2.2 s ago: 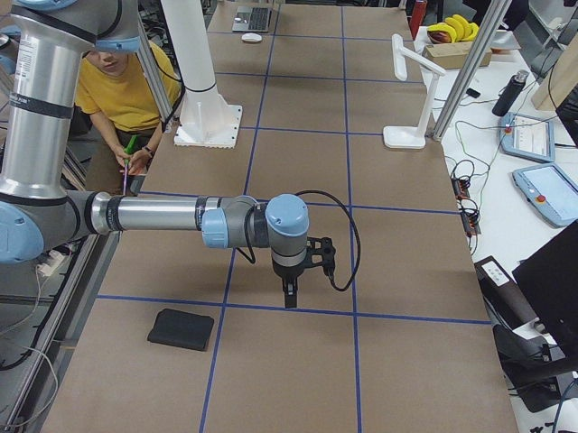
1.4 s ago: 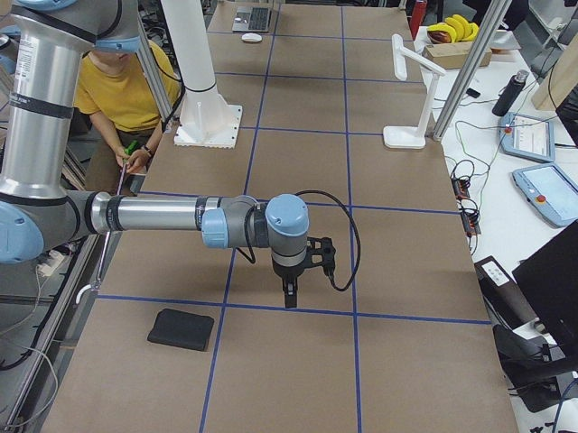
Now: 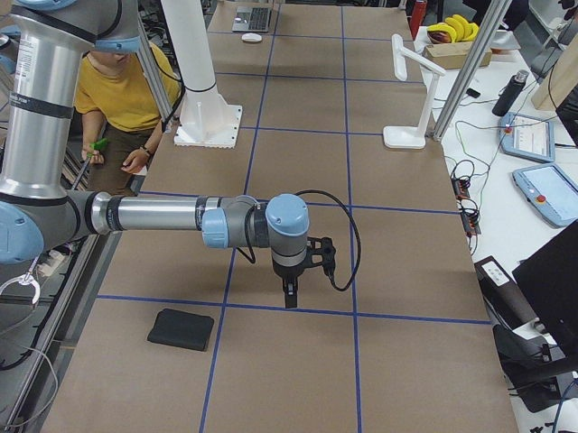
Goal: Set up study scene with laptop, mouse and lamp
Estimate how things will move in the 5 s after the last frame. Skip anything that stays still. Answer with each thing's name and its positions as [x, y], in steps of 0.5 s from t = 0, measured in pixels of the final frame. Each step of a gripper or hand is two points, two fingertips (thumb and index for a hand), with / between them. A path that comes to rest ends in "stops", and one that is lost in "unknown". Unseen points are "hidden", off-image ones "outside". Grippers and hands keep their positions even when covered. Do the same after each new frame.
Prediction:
grey laptop: [257, 15] [257, 15] [257, 15] [257, 15] [257, 15] [257, 15] [261, 15] [274, 12] [290, 14] [310, 20] [330, 27]

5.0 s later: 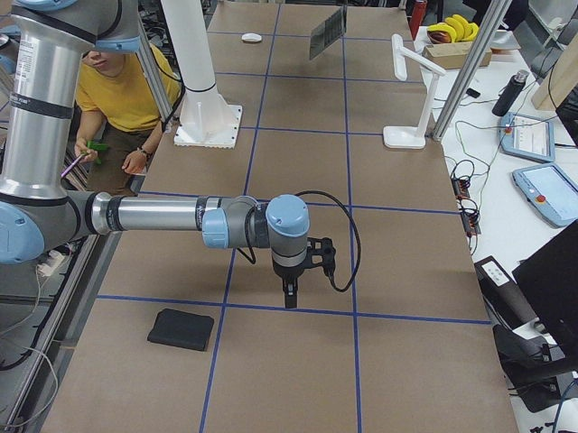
grey laptop: [331, 27] [330, 48] [329, 66] [329, 82] [330, 95] [334, 98] [336, 99] stops
hand on the left: [90, 152]/[83, 160] [78, 144]/[72, 152] [77, 140]/[71, 147] [82, 137]/[74, 145] [85, 134]/[76, 142] [79, 129]/[73, 137] [78, 126]/[72, 134] [76, 123]/[71, 132] [79, 128]/[74, 135] [84, 133]/[79, 139] [89, 135]/[84, 140]
robot's left gripper: outside outside [347, 26]/[348, 26] [349, 51]/[350, 51] [352, 64]/[353, 64] [359, 71]/[360, 71] [363, 76]/[365, 76] [359, 75]/[371, 76] [354, 61]/[375, 62] [339, 34]/[359, 34] [327, 17]/[339, 18]

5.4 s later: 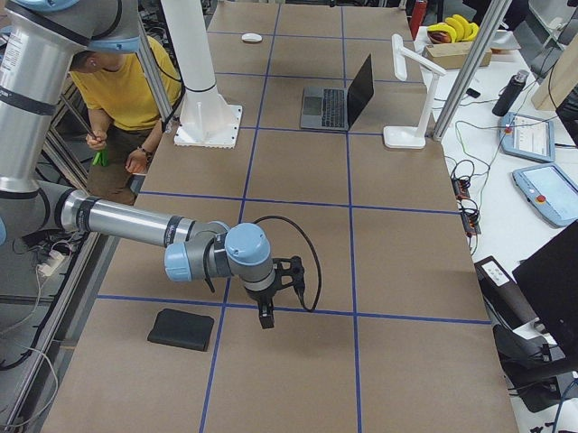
hand on the left: [93, 136]/[88, 142] [91, 135]/[86, 141] [89, 133]/[84, 139] [87, 132]/[81, 139] [83, 132]/[78, 139] [80, 131]/[75, 139] [82, 134]/[78, 141] [83, 131]/[78, 138] [82, 133]/[77, 139] stops
robot's left gripper: [326, 6]/[332, 10] outside/[324, 4] outside outside outside outside stops
robot's right gripper: [269, 290]/[272, 321] [237, 312]/[229, 346] [234, 297]/[208, 321] [248, 300]/[215, 316] [247, 312]/[213, 324] [234, 322]/[199, 321] [209, 340]/[177, 336] [213, 338]/[186, 334] [216, 341]/[192, 338] [210, 341]/[189, 339] [207, 341]/[187, 339]

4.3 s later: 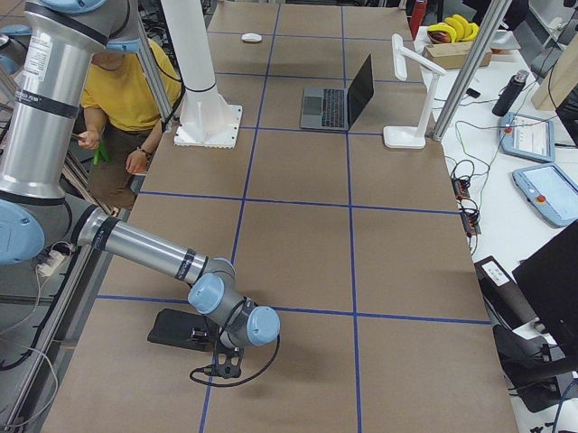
black mouse pad: [182, 329] [182, 329] [181, 329] [181, 329] [181, 329] [181, 329] [181, 329] [180, 329] [181, 328] [186, 325] [207, 312]
hand on the right: [126, 166]/[128, 172] [126, 166]/[128, 172] [126, 166]/[128, 172] [126, 166]/[128, 172] [126, 166]/[127, 172] [116, 126]/[116, 125] [106, 82]/[105, 73] [102, 69]/[101, 58] [103, 66]/[101, 55] [108, 63]/[105, 53] [111, 61]/[107, 52]
robot's right gripper: [212, 341]/[190, 338] [208, 341]/[187, 339] [206, 341]/[187, 339] [210, 338]/[191, 335] [209, 340]/[189, 336] [203, 348]/[184, 344] [204, 346]/[185, 342] [204, 344]/[185, 341] [197, 346]/[183, 344] [196, 341]/[195, 341] [213, 325]/[213, 325]

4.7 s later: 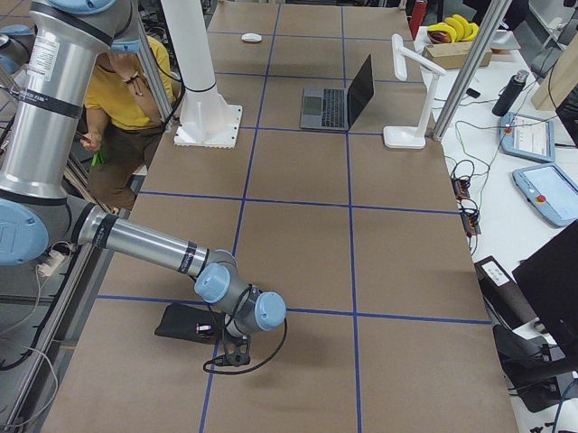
black mouse pad: [188, 323] [225, 301] [263, 279] [283, 250] [299, 219] [309, 188] [305, 163] [302, 152] [306, 152] [316, 150] [324, 155]
hand on the right: [110, 61]/[107, 51] [111, 61]/[107, 52] [112, 61]/[107, 53] outside outside [108, 110]/[102, 106] [114, 139]/[113, 141] [119, 167]/[124, 173] [122, 172]/[127, 177] stops
robot's right gripper: [203, 335]/[203, 335] [229, 314]/[229, 314] [275, 283]/[275, 283] [300, 251]/[299, 251] [312, 208]/[312, 208] [319, 170]/[318, 170] [308, 146]/[308, 146] [294, 138]/[294, 138] [313, 141]/[313, 141] [326, 139]/[326, 139] [338, 148]/[338, 148]

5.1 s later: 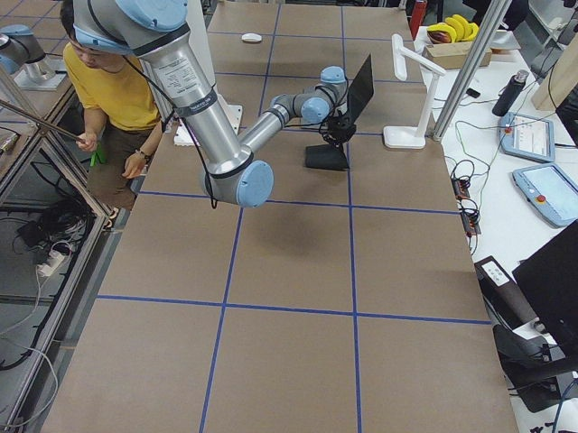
black mouse pad: [326, 157] [332, 153] [331, 143] [330, 147] [330, 153] stops
hand on the left: [81, 136]/[76, 143] [81, 135]/[76, 142] [81, 134]/[76, 140] [82, 131]/[77, 137] [84, 127]/[78, 135] [80, 129]/[75, 135] [78, 138]/[75, 146] [77, 149]/[76, 159] outside outside outside
robot's left gripper: outside/[306, 0] outside/[306, 0] outside/[305, 1] outside/[305, 1] outside/[305, 1] outside/[305, 1] outside/[306, 1] outside outside outside outside
robot's right gripper: [341, 151]/[341, 151] [346, 146]/[346, 146] [342, 131]/[342, 131] [345, 141]/[344, 141] [347, 154]/[347, 154] [347, 151]/[347, 151] [351, 141]/[337, 149] [350, 147]/[335, 161] [346, 178]/[338, 197] [327, 234]/[326, 258] [297, 268]/[300, 297]

